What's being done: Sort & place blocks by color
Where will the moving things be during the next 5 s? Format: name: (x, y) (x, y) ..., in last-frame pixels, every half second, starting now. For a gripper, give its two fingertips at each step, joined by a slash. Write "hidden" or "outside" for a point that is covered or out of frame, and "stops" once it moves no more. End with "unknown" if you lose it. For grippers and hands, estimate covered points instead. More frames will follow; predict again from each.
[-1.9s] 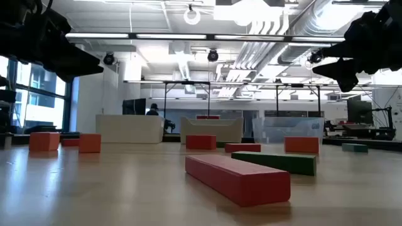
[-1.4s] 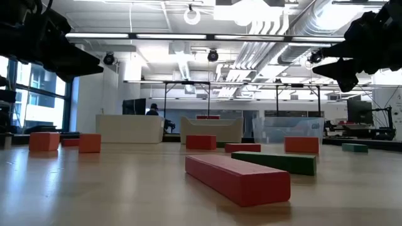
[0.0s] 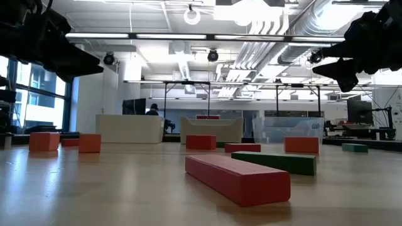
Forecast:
robot's left gripper: (104, 70)/(100, 64) (104, 70)/(100, 64) (104, 70)/(100, 64) (104, 70)/(100, 64) (104, 70)/(100, 64) (104, 70)/(100, 64) (103, 71)/(101, 63) (104, 71)/(101, 62) (105, 65)/(103, 55) (106, 60)/(104, 50) (107, 57)/(104, 48)
robot's right gripper: (320, 57)/(312, 72) (320, 57)/(312, 72) (320, 57)/(312, 72) (320, 57)/(312, 72) (320, 57)/(312, 72) (320, 56)/(312, 72) (314, 57)/(310, 75) (313, 16)/(308, 35) (305, 3)/(304, 20) (295, 51)/(297, 63) (293, 89)/(296, 97)

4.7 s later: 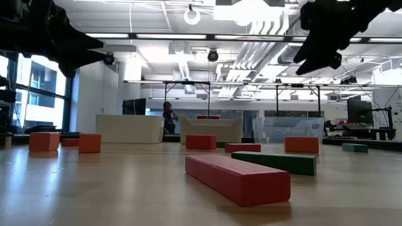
orange block: (301, 145) (301, 145) (301, 145) (301, 145) (301, 145) (300, 145) (277, 126) (252, 93) (261, 90) (276, 99) (279, 117)
robot's left gripper: (107, 57)/(104, 47) (107, 57)/(104, 48) (107, 57)/(104, 48) (107, 58)/(104, 49) (107, 58)/(104, 49) (106, 60)/(104, 52) (105, 68)/(102, 60) (104, 71)/(101, 64) stops
robot's right gripper: (293, 66)/(296, 77) (295, 102)/(298, 108) (301, 118)/(300, 119) (308, 139)/(305, 138) (309, 152)/(307, 150) (309, 152)/(309, 152) (282, 135)/(285, 136) (250, 96)/(253, 96) (261, 93)/(263, 91) (279, 104)/(282, 103) (280, 125)/(284, 125)

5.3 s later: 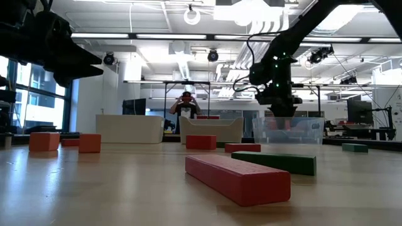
orange block: (279, 125) (280, 126) (281, 127) (281, 128) (282, 130) (284, 136) stops
robot's left gripper: (104, 73)/(102, 64) (107, 53)/(106, 39) (108, 48)/(106, 32) (108, 48)/(106, 33) (108, 48)/(106, 33) (108, 46)/(106, 30) (107, 43)/(108, 32) (104, 70)/(107, 63) (98, 93)/(104, 89) (91, 112)/(99, 111) (82, 128)/(90, 129)
robot's right gripper: (281, 130)/(285, 130) (283, 132)/(287, 131) (282, 132)/(286, 131) (284, 133)/(288, 133) (284, 134)/(290, 133) (281, 123)/(289, 122) (269, 101)/(276, 101) (246, 69)/(253, 71) (234, 38)/(241, 42) (236, 35)/(242, 39) (236, 35)/(242, 39)

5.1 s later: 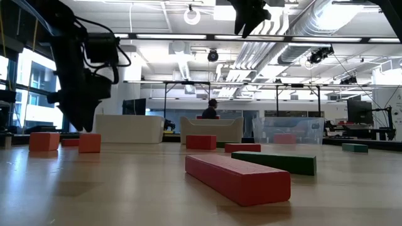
flat red block: (79, 142) (79, 142) (79, 142) (94, 129) (121, 93) (144, 59) (148, 48) (148, 80) (144, 104) (138, 115) hidden
robot's left gripper: (81, 131)/(88, 132) (75, 140)/(82, 143) (75, 145)/(79, 147) (84, 139)/(86, 139) (123, 93)/(125, 91) (147, 57)/(150, 56) (147, 51)/(149, 51) (147, 83)/(150, 83) (141, 105)/(144, 105) (136, 117)/(140, 116) (134, 128)/(138, 127)
robot's right gripper: (236, 35)/(242, 39) (236, 35)/(242, 39) (236, 36)/(243, 39) (236, 36)/(243, 39) (236, 36)/(243, 39) (233, 35)/(241, 38) (224, 31)/(231, 34) stops

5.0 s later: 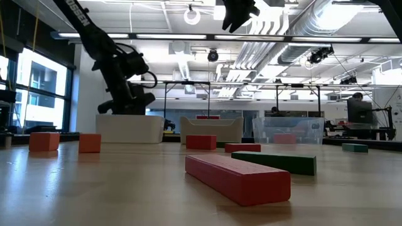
robot's left gripper: (134, 128)/(138, 127) (132, 129)/(138, 129) (136, 119)/(143, 118) (147, 92)/(153, 91) (145, 75)/(150, 72) (149, 66)/(153, 62) (146, 67)/(150, 63) stops
robot's right gripper: (223, 31)/(229, 33) (223, 31)/(229, 33) (224, 31)/(230, 34) (228, 31)/(235, 36) (234, 31)/(241, 37) (225, 40)/(233, 46) (220, 56)/(228, 62) (216, 83)/(224, 86) (236, 108)/(242, 107) (229, 125)/(234, 123) (234, 145)/(239, 143)

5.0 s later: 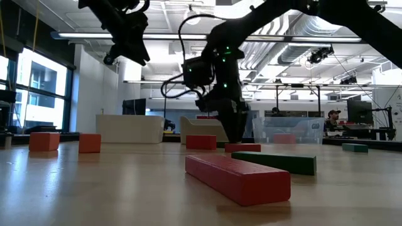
flat green block: (223, 144) (223, 144) (222, 144) (219, 136) (203, 109) (201, 93) (203, 98) (204, 116) hidden hidden hidden
robot's right gripper: (234, 145)/(239, 143) (232, 150)/(236, 148) (230, 149)/(232, 149) (229, 140)/(231, 140) (212, 112)/(214, 112) (207, 94)/(209, 95) (208, 102)/(210, 102) (210, 123)/(212, 124) (215, 135)/(217, 135) (216, 135)/(219, 135) (216, 133)/(220, 133)

